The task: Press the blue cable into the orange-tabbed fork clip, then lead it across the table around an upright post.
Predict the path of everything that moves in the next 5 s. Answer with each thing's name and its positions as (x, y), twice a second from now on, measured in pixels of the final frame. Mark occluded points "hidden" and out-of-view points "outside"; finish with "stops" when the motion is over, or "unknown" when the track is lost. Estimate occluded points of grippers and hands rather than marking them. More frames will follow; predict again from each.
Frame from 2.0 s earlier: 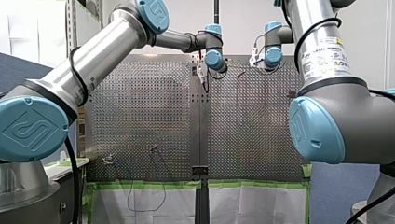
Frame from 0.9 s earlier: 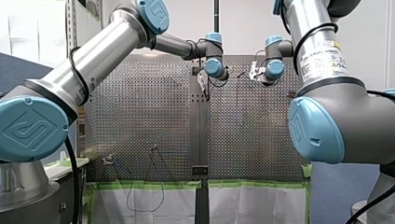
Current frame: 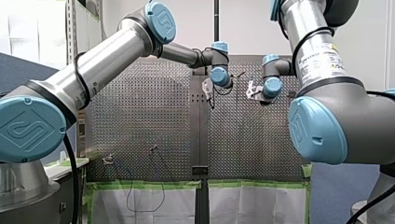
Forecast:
blue cable: (180, 141) (183, 139) (186, 138) (188, 136) (191, 134) (194, 132) (196, 129) stops
robot's right gripper: (265, 101) (266, 113) (271, 127) (280, 140) (284, 149) (288, 160) stops

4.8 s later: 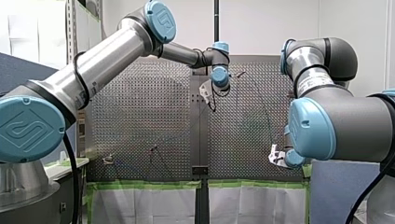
robot's left gripper: (224, 86) (224, 82) (228, 83) (230, 81) (234, 76) (238, 70) (240, 68) (241, 69) (241, 68) (228, 58) (213, 47)

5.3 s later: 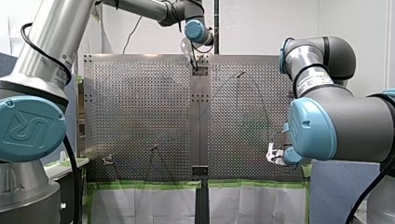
robot's left gripper: (210, 39) (203, 27) (194, 14) (189, 14) (186, 34) (184, 53) (180, 72) (177, 99) (168, 117) (167, 120) (172, 129)
robot's right gripper: (286, 160) (286, 160) (286, 160) (286, 160) (285, 160) (285, 159) (285, 159) (285, 159) (283, 157) (281, 154) (279, 154)

